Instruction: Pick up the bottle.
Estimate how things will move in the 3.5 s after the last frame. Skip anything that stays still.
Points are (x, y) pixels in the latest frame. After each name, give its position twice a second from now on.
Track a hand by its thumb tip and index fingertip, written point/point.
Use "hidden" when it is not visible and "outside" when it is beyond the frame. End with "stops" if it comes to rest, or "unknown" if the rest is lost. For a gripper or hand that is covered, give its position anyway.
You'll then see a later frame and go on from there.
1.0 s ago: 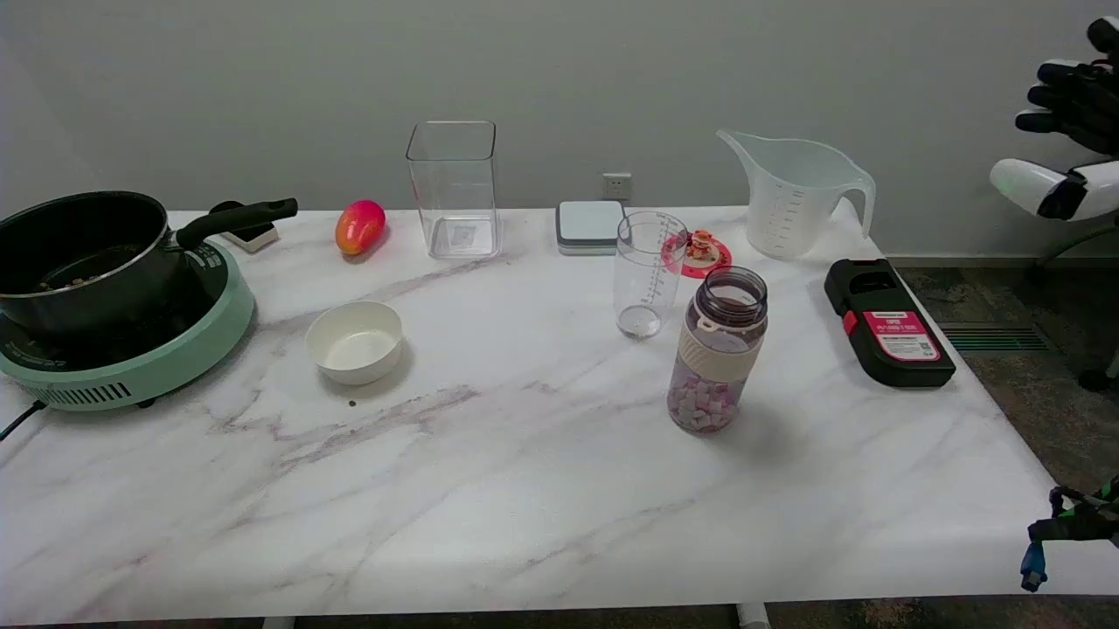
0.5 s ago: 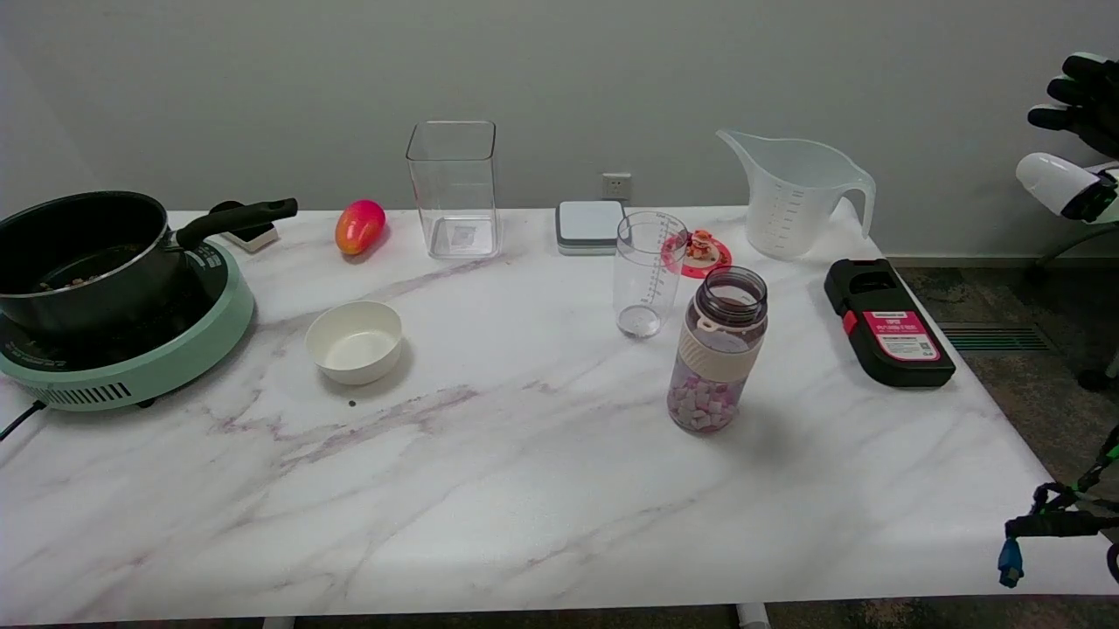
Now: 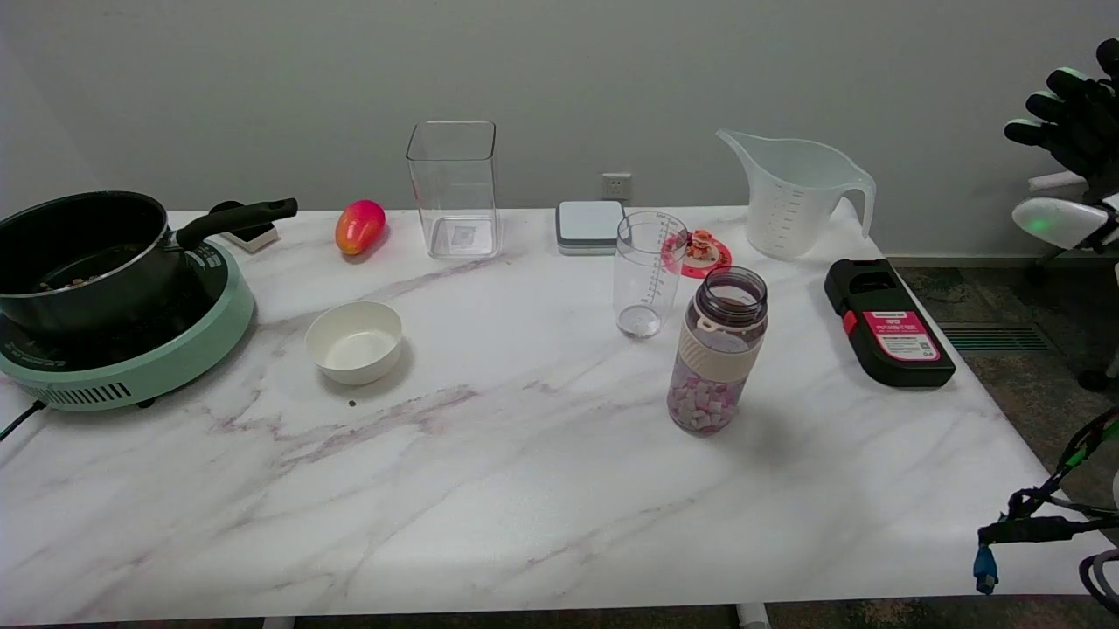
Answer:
right robot hand: (1018, 213)/(1105, 47) (1019, 252)/(1081, 68) (946, 313)/(923, 115) (841, 363)/(815, 173) (805, 385)/(789, 203) (768, 407)/(764, 233) (727, 409)/(737, 248) (696, 381)/(723, 270)

